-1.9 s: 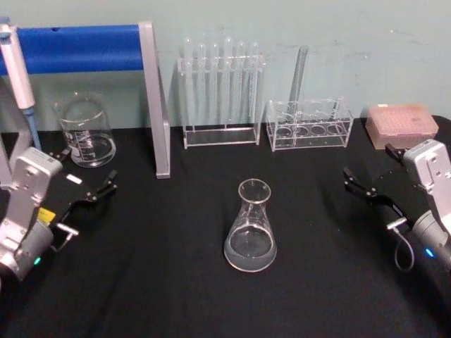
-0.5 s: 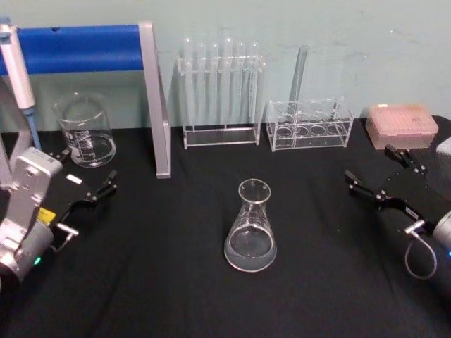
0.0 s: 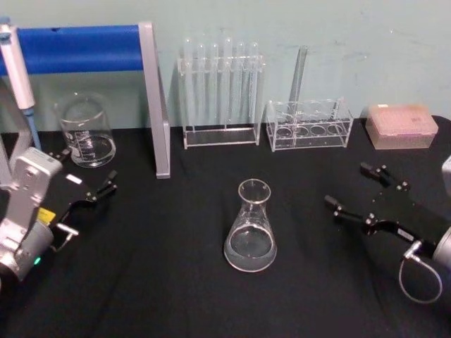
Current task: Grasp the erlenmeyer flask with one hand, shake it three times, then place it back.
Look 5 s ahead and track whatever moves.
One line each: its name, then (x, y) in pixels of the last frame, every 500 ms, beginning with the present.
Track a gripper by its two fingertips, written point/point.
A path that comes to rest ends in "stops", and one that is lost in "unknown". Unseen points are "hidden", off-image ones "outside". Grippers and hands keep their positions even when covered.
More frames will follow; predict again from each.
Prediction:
glass erlenmeyer flask: (251, 230) (251, 230) (251, 230) (251, 230) (251, 230) (251, 230) (251, 230) (251, 230) (250, 231) (250, 231) (248, 213)
robot's right gripper: (331, 200)/(364, 169) (301, 228)/(327, 189) (274, 233)/(296, 195) (253, 227)/(274, 190) (240, 223)/(261, 187) (238, 221)/(259, 185) (239, 221)/(260, 185) (239, 218)/(258, 188) (244, 211)/(253, 194) (244, 211)/(253, 194) (241, 203)/(251, 186)

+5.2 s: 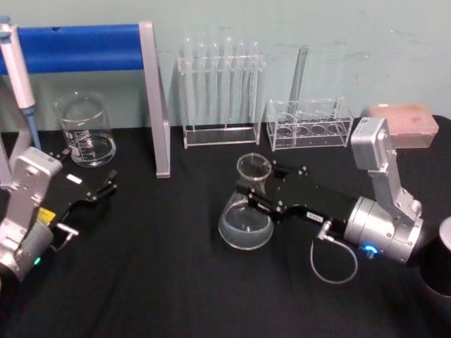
glass erlenmeyer flask: (247, 206) (278, 167) (303, 161) (290, 166) (225, 182) (249, 175) (324, 158) (324, 159) (269, 165) (269, 162) (335, 151)
robot's right gripper: (243, 183)/(255, 167) (278, 140)/(296, 130) (305, 134)/(325, 126) (295, 136)/(315, 127) (217, 158)/(233, 144) (224, 155)/(240, 141) (328, 129)/(349, 121) (346, 129)/(367, 122) (251, 143)/(269, 131) (253, 135)/(271, 124) (356, 124)/(377, 117)

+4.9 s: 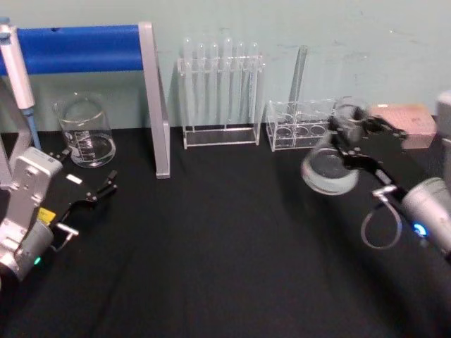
glass erlenmeyer flask: (335, 151) (335, 151) (268, 160) (241, 164) (310, 155) (355, 152) (298, 155) (244, 165) (239, 168) (241, 183) (241, 201)
robot's right gripper: (338, 123)/(359, 116) (367, 124)/(388, 118) (265, 134)/(283, 123) (223, 142)/(240, 129) (307, 125)/(327, 116) (368, 125)/(390, 119) (303, 129)/(322, 120) (232, 141)/(249, 129) (234, 142)/(250, 130) (237, 156)/(253, 143) (235, 179)/(248, 165)

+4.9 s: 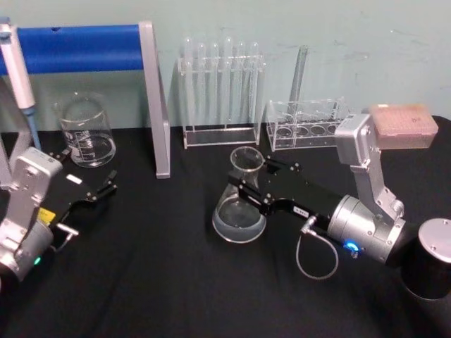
glass erlenmeyer flask: (241, 199) (240, 212) (239, 220) (239, 224) (240, 227) stops
robot's right gripper: (236, 175)/(250, 161) (233, 191)/(246, 176) (232, 198)/(244, 183) (232, 201)/(245, 186) (232, 205)/(244, 190) (230, 209)/(242, 193) (229, 209)/(241, 193) (230, 209)/(242, 193) (226, 213)/(245, 188) (223, 218)/(249, 185) (226, 218)/(252, 185)

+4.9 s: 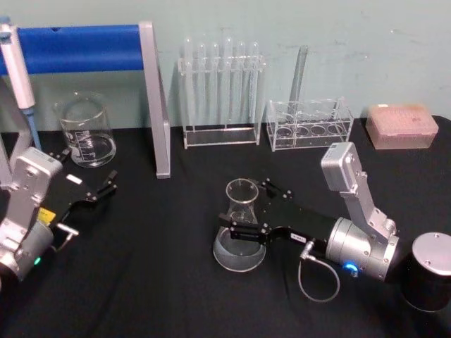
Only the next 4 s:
robot's right gripper: (225, 218)/(250, 185) (240, 228)/(265, 194) (284, 225)/(313, 194) (314, 191)/(350, 173) (309, 181)/(347, 167) stops

